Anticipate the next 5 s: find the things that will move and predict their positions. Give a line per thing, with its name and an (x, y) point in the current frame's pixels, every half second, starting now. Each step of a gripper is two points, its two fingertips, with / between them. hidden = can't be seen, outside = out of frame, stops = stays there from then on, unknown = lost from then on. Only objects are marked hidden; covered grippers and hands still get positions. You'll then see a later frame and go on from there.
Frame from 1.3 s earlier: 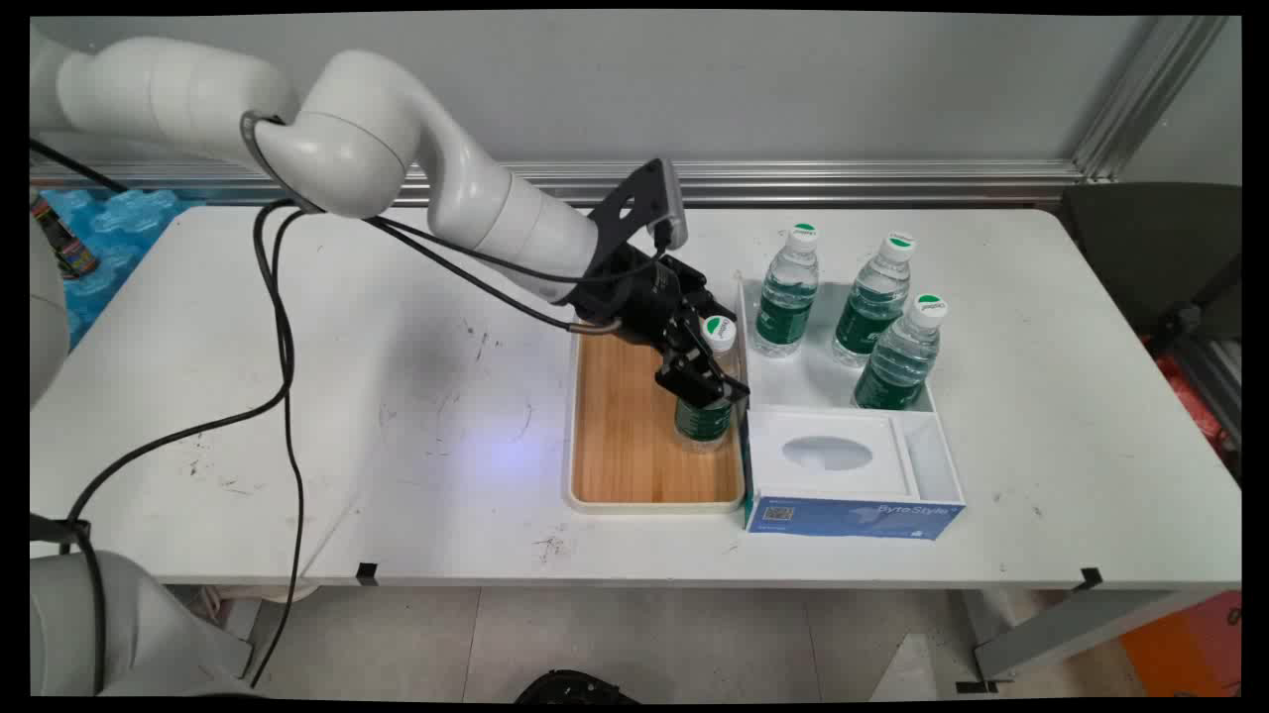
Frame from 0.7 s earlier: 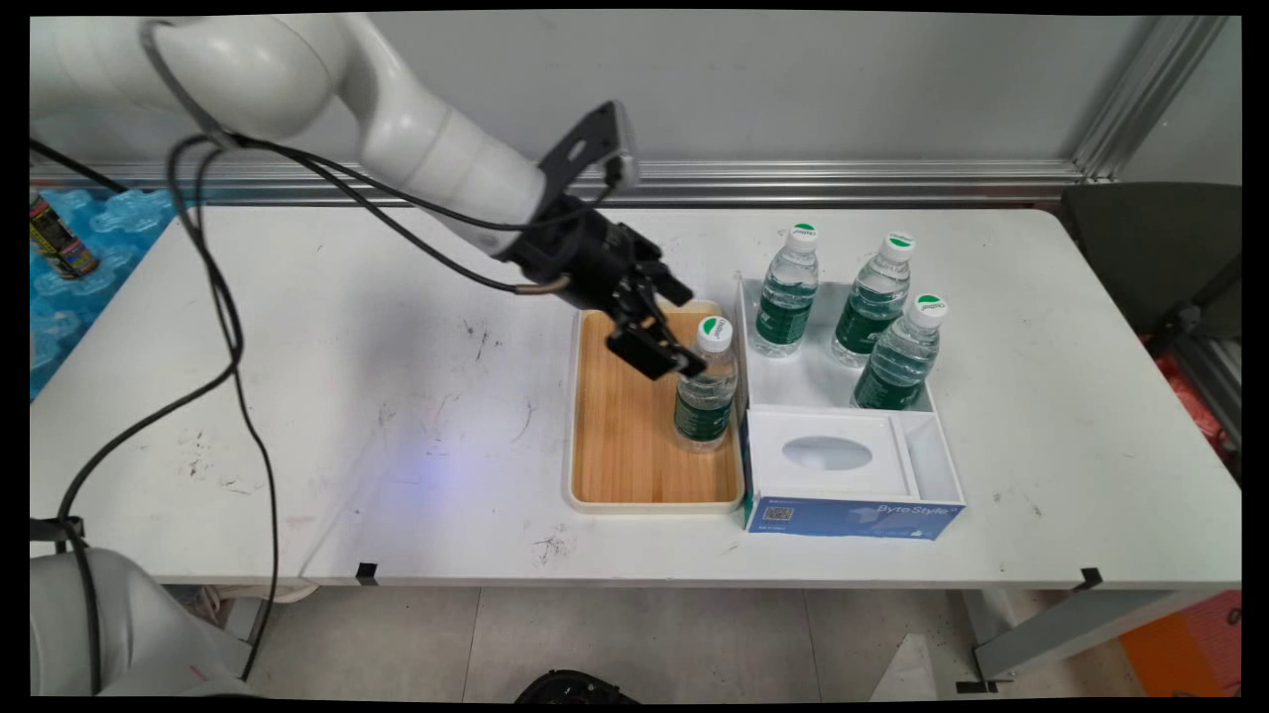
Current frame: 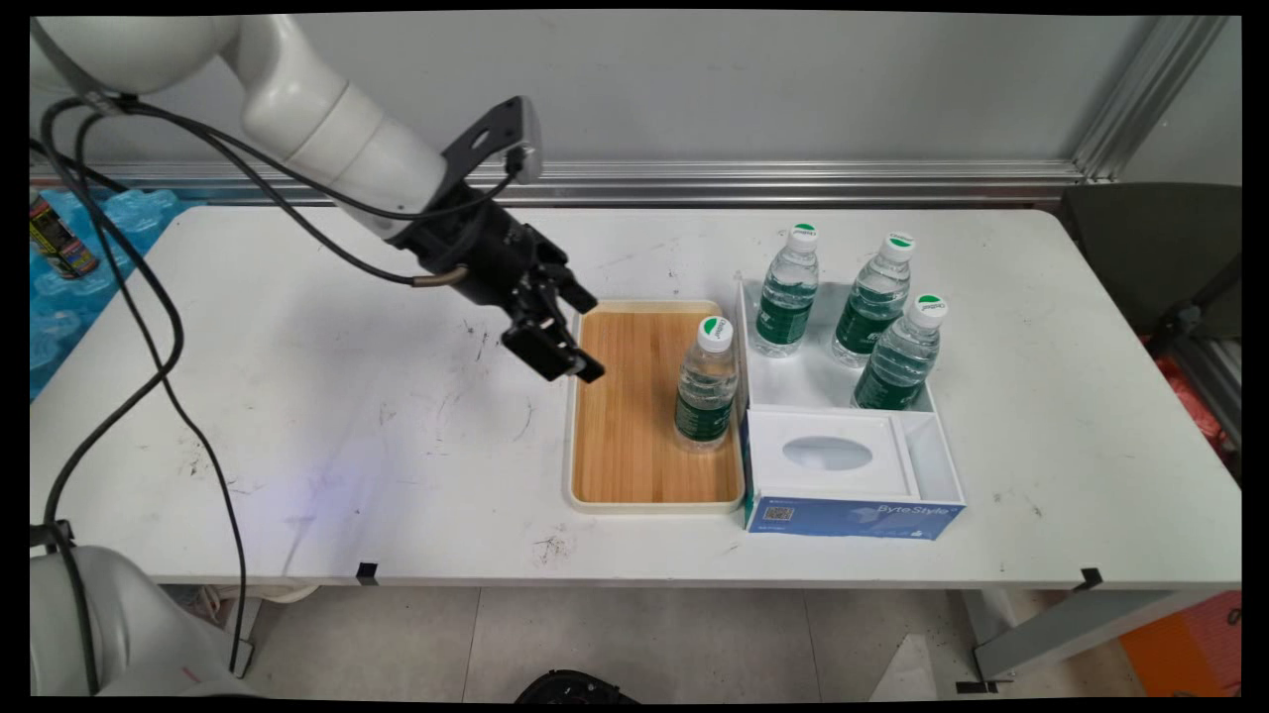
black robot gripper: (601, 372)/(593, 305) (582, 348)/(576, 281) (624, 300)/(612, 236) (692, 274)/(673, 213) (757, 266)/(732, 206) (789, 272)/(761, 214) (811, 278)/(782, 221) (818, 282)/(790, 229) (823, 285)/(798, 241) (825, 286)/(805, 256) (817, 274)/(798, 243)

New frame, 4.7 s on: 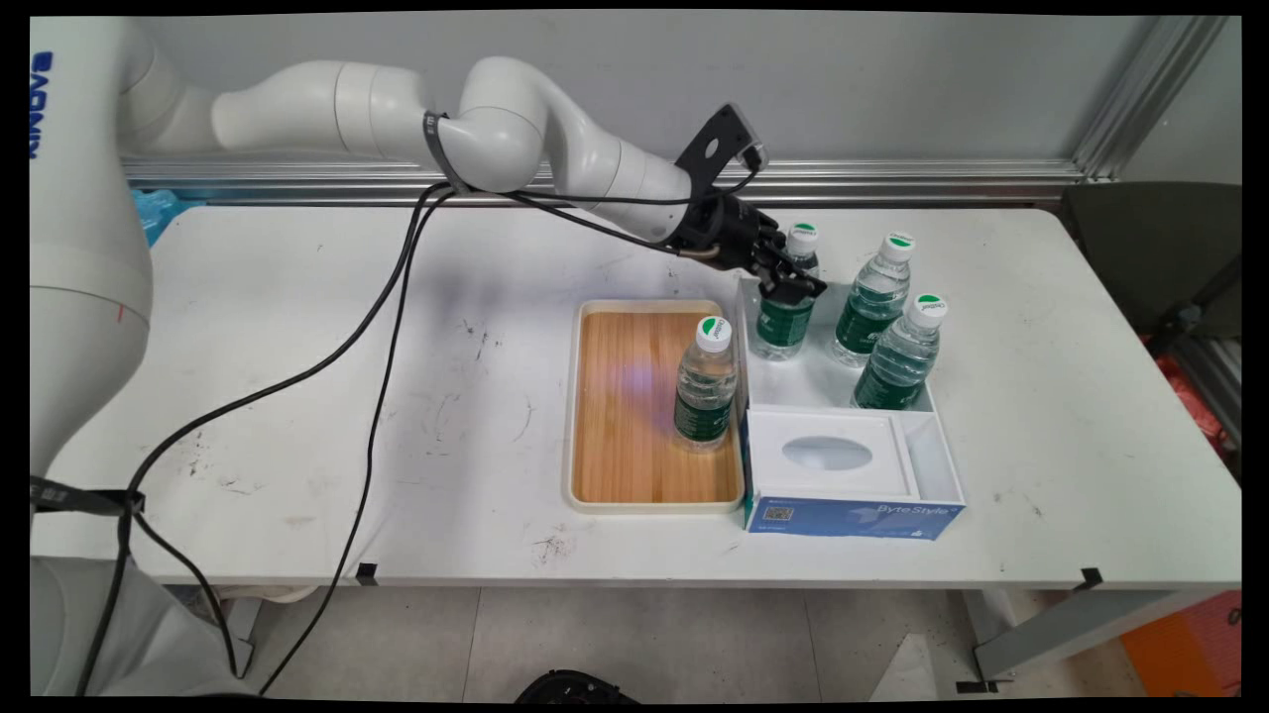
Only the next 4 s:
clear water bottle with green label: (789, 297) (772, 270) (756, 243) (674, 245) (610, 295) (582, 335) (595, 368) (610, 385) (619, 390)
black robot gripper: (825, 287)/(805, 257) (810, 262)/(791, 231) (795, 237)/(777, 204) (711, 237)/(698, 203) (646, 287)/(636, 252) (617, 331)/(608, 296) (631, 366)/(621, 329) (646, 383)/(636, 346) (652, 390)/(642, 353)

